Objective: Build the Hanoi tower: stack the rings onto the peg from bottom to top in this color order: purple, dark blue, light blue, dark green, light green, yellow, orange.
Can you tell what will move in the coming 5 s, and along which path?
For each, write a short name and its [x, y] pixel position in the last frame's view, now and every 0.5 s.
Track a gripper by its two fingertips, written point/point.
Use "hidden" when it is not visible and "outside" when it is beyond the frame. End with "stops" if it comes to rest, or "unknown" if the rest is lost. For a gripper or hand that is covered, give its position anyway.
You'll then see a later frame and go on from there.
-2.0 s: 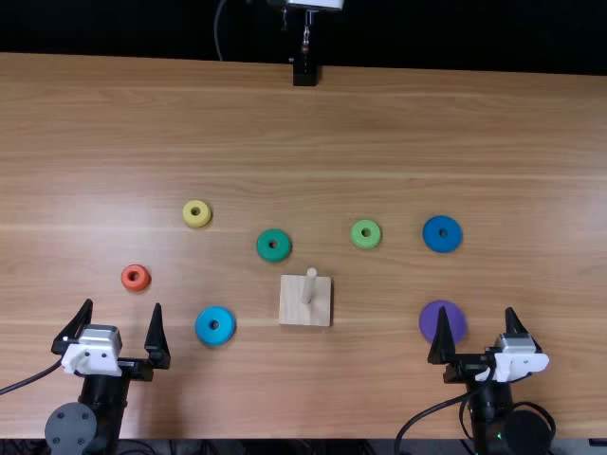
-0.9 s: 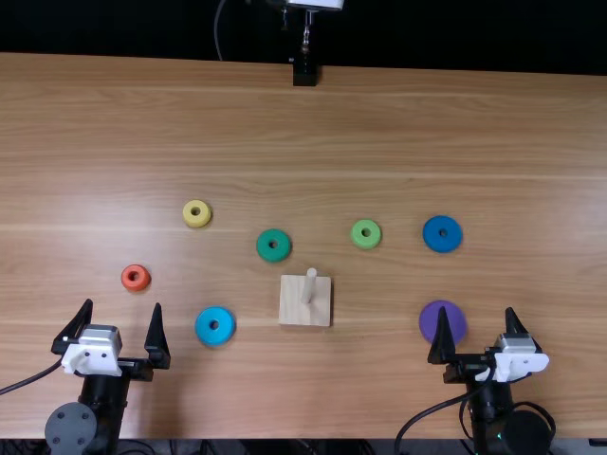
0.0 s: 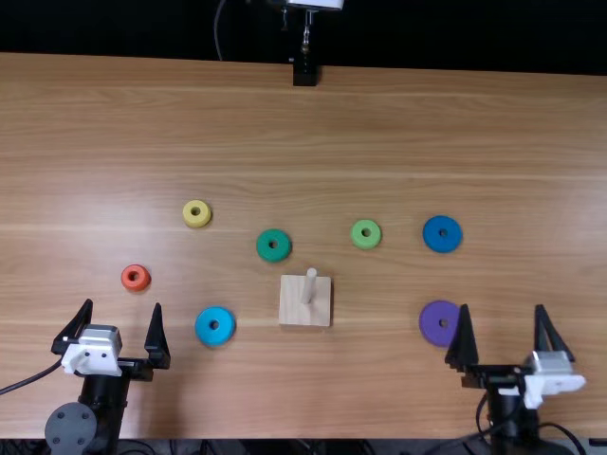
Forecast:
purple ring: [443, 323] [443, 323] [443, 323] [443, 323] [443, 323] [443, 323] [443, 323] [443, 323] [444, 304] [408, 283] [353, 263]
robot's right gripper: [466, 304]/[538, 303] [468, 267]/[540, 267] [435, 277]/[496, 277] [421, 299]/[476, 300] [417, 307]/[471, 308] [417, 308]/[470, 310] [415, 312]/[469, 313] [420, 312]/[464, 313] [416, 296]/[463, 294] [373, 278]/[422, 261] [317, 270]/[364, 241]

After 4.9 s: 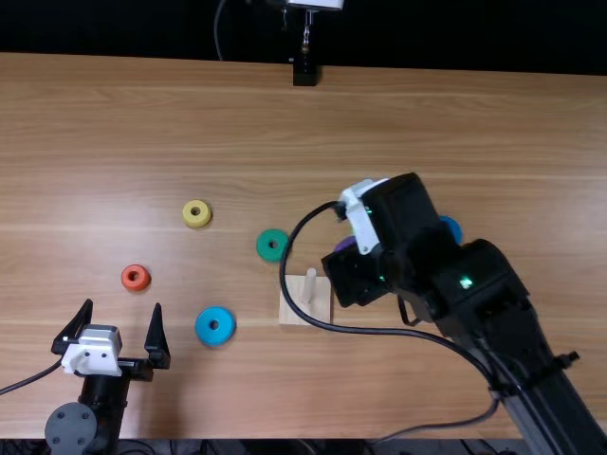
purple ring: [357, 263] [327, 266] [315, 268] [313, 269] [311, 273] [307, 288] [305, 298] stops
robot's right gripper: [324, 268]/[372, 239] [293, 268]/[340, 240] [281, 274]/[327, 245] [280, 274]/[325, 246] [278, 276]/[322, 249] [277, 277]/[323, 248] [268, 268]/[319, 237] [302, 194]/[359, 174] [374, 185]/[430, 181] [395, 198]/[448, 199] [420, 208]/[473, 212]

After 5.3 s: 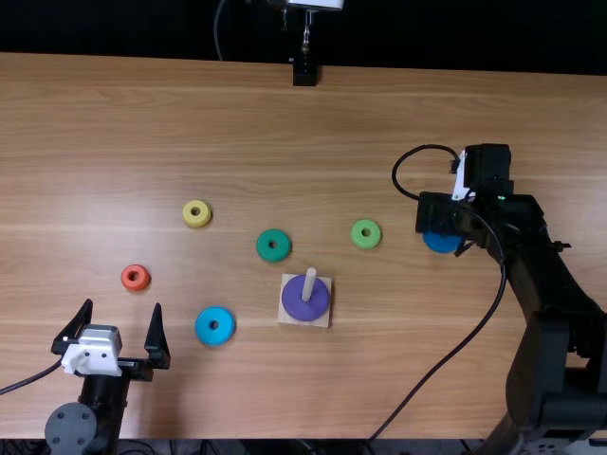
dark blue ring: [442, 233] [442, 233] [442, 233] [442, 233] [441, 233] [439, 232] [415, 231] [392, 230] [372, 228] hidden hidden
robot's right gripper: [422, 211]/[475, 216] [422, 225]/[475, 229] [419, 230]/[472, 234] [417, 229]/[469, 234] [415, 231]/[467, 235] [418, 228]/[464, 232] [424, 222]/[462, 225] [390, 231]/[431, 227] [340, 233]/[382, 218] [304, 256]/[345, 233] [288, 277]/[328, 250]

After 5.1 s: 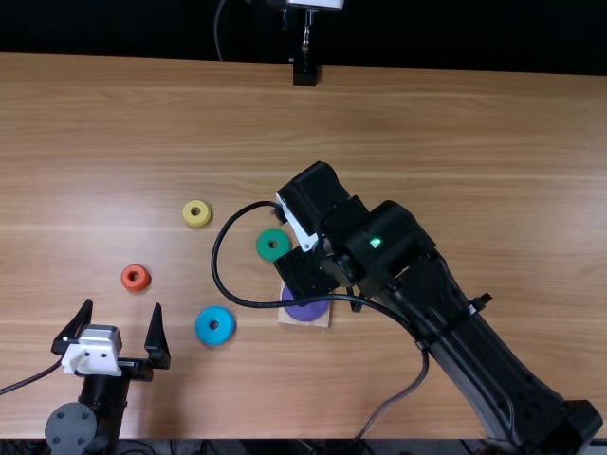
robot's right gripper: [287, 277]/[328, 251] [290, 283]/[330, 256] [290, 283]/[329, 256] [290, 282]/[329, 256] [289, 282]/[329, 255] [288, 282]/[328, 255] [288, 282]/[328, 255] [289, 284]/[329, 258] [288, 282]/[327, 256] [280, 288]/[319, 261] [279, 289]/[318, 261]

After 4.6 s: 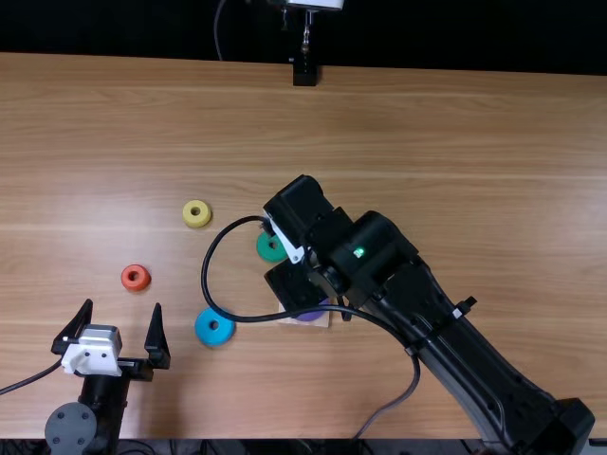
robot's right gripper: [279, 289]/[318, 261] [279, 289]/[318, 261] [279, 289]/[318, 261] [280, 288]/[319, 260] [285, 284]/[325, 257] [287, 285]/[326, 258] [285, 291]/[332, 259] [276, 202]/[332, 176] [392, 131]/[462, 121] [473, 251]/[546, 251] [479, 310]/[555, 308]

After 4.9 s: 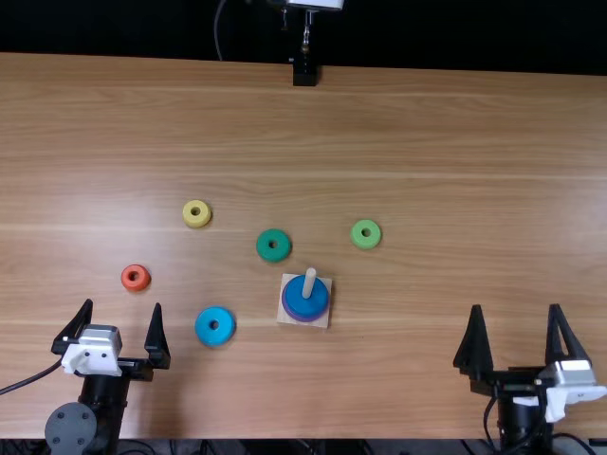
robot's left gripper: [95, 300]/[159, 304] [95, 300]/[159, 304] [95, 300]/[159, 304] [95, 300]/[159, 304] [95, 300]/[159, 304] [95, 300]/[159, 305] [99, 300]/[163, 306] [84, 261]/[156, 269] [124, 260]/[187, 271] [175, 271]/[232, 291] [183, 280]/[234, 308]
robot's right gripper: [478, 305]/[553, 303] [468, 306]/[541, 304] [439, 307]/[502, 306] stops

